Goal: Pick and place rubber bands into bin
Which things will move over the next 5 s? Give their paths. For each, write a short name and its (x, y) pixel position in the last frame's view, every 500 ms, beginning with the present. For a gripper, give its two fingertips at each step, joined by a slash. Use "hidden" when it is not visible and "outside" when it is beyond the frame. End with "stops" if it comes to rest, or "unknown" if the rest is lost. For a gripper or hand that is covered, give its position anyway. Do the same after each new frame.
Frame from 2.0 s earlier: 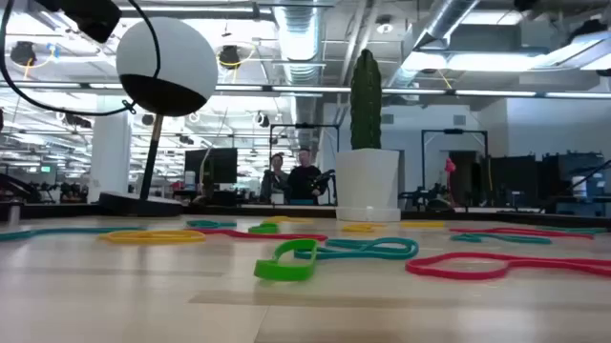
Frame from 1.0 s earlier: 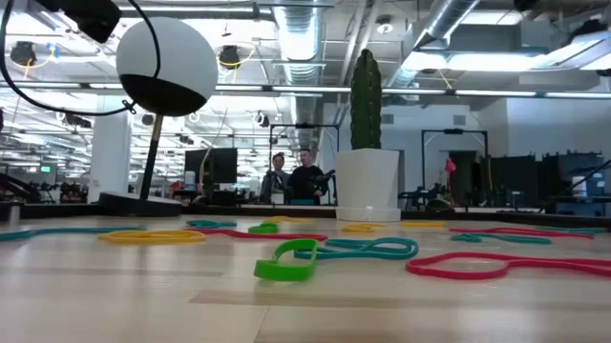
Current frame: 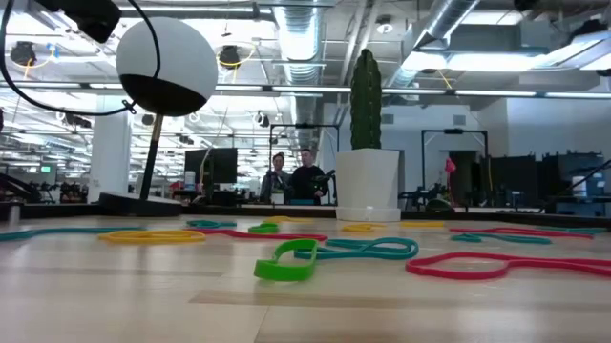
yellow rubber band: (421, 224) (421, 224) (421, 224) (421, 224) (421, 224) (421, 224) (421, 224) (421, 224) (421, 224) (398, 191) (328, 117)
robot's left gripper: (119, 17)/(119, 17) (129, 24)/(129, 24) outside (197, 15)/(197, 12) outside outside (201, 27)/(199, 22) (199, 30)/(197, 25) stops
robot's right gripper: outside outside outside outside (401, 8)/(401, 11) (404, 116)/(403, 120) (422, 162)/(422, 162) (422, 213)/(427, 209) (432, 234)/(434, 230) (412, 211)/(412, 211) (322, 62)/(322, 62)

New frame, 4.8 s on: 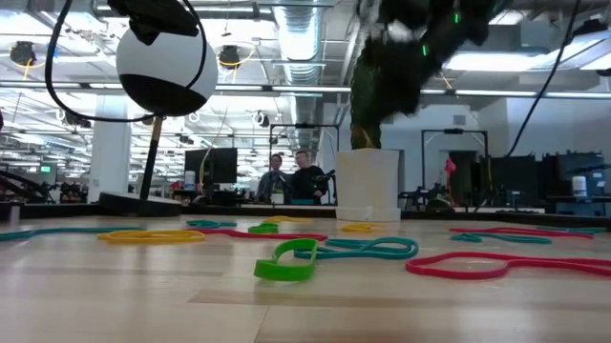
yellow rubber band: (364, 142) (274, 81) (227, 58) (208, 61) (189, 64) (115, 63) (40, 62) hidden hidden hidden hidden
robot's left gripper: (198, 31)/(196, 26) (202, 23)/(200, 18) (205, 24)/(201, 15) (204, 29)/(202, 22) (203, 26)/(203, 26) (178, 13)/(178, 13) outside outside outside outside (14, 38)/outside
robot's right gripper: (354, 122)/(354, 122) (282, 38)/(282, 38) (218, 31)/(218, 31) (206, 11)/(206, 11) (207, 15)/(207, 15) (213, 36)/(216, 40) (245, 88)/(246, 91) (249, 93)/(251, 97) (249, 93)/(251, 96) (251, 96)/(252, 99) (254, 84)/(255, 87)

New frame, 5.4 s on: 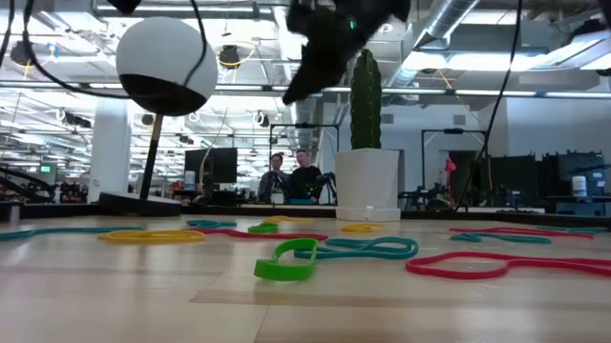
robot's right gripper: (284, 104)/(285, 107) (275, 183)/(280, 184) (288, 192)/(293, 192) (295, 213)/(300, 211) (291, 212)/(297, 210) (263, 169)/(269, 166) (287, 169)/(287, 168) (320, 161)/(320, 161) (328, 163)/(328, 163) (347, 169)/(347, 169) (366, 176)/(366, 176)

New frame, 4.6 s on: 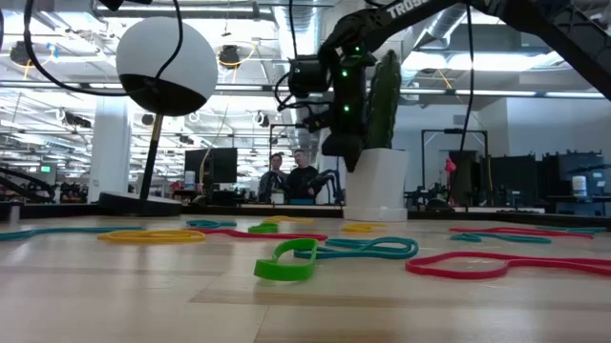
cactus in white pot: (379, 150) (380, 150) (380, 150) (380, 150) (381, 150) (387, 150) (395, 150) (396, 151) (398, 151) (409, 151) (419, 151)
robot's left gripper: outside outside outside (150, 3)/outside (154, 17)/(149, 13) stops
robot's right gripper: (352, 172)/(352, 172) (371, 176)/(371, 176) (327, 172)/(327, 172) (336, 181)/(336, 181) (349, 184)/(349, 184) (370, 188)/(370, 188) (390, 185)/(390, 185) (337, 184)/(337, 184) (349, 185)/(349, 185) (367, 188)/(367, 188) (376, 189)/(376, 189)

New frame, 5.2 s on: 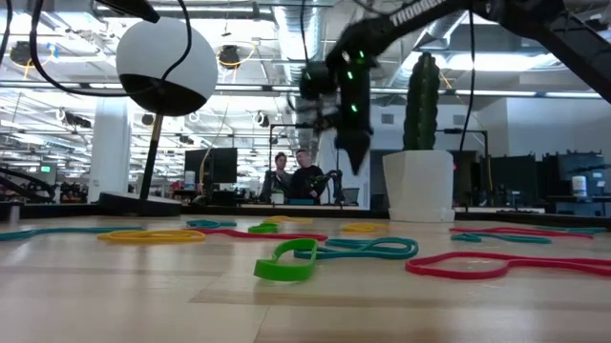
yellow rubber band: (363, 227) (363, 227) (363, 227) (363, 227) (363, 227) (363, 227) (363, 227) (359, 217) (338, 171) (317, 125) (232, 65)
robot's left gripper: (157, 19)/(153, 16) (157, 19)/(153, 15) (159, 19)/(155, 16) (165, 20)/(163, 17) (166, 20)/(164, 17) (164, 20)/(162, 17) (163, 20)/(161, 17) (163, 20)/(161, 17) (163, 20)/(160, 17) (174, 6)/(173, 2) (177, 6)/(176, 2)
robot's right gripper: (354, 172)/(354, 172) (328, 71)/(328, 71) (368, 38)/(368, 38) (430, 140)/(430, 141) (375, 160)/(372, 162) (360, 220)/(358, 219) (355, 228)/(354, 226) (354, 223)/(353, 220) (356, 235)/(355, 234) (310, 110)/(310, 110) (240, 29)/(240, 29)

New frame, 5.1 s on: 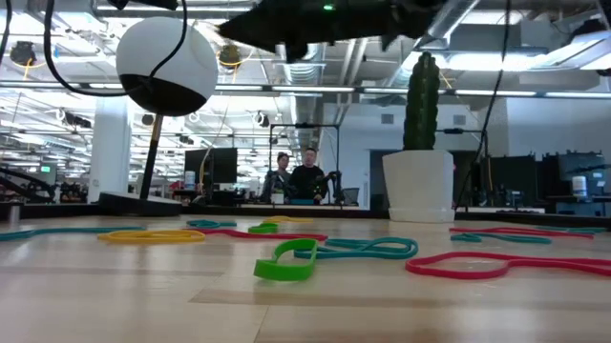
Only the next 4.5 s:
yellow rubber band: (215, 53) (169, 56) (164, 69) (175, 65) (111, 16) hidden hidden hidden hidden hidden
robot's left gripper: (177, 5)/(176, 1) (174, 5)/outside (164, 22)/(159, 11) (166, 17)/(166, 17) outside outside outside outside outside outside
robot's right gripper: (217, 27)/(217, 27) (167, 13)/(167, 13) (170, 9)/(170, 9) (170, 7)/(171, 7) (197, 104)/(203, 105) (224, 142)/(228, 142) (224, 142)/(228, 142) stops

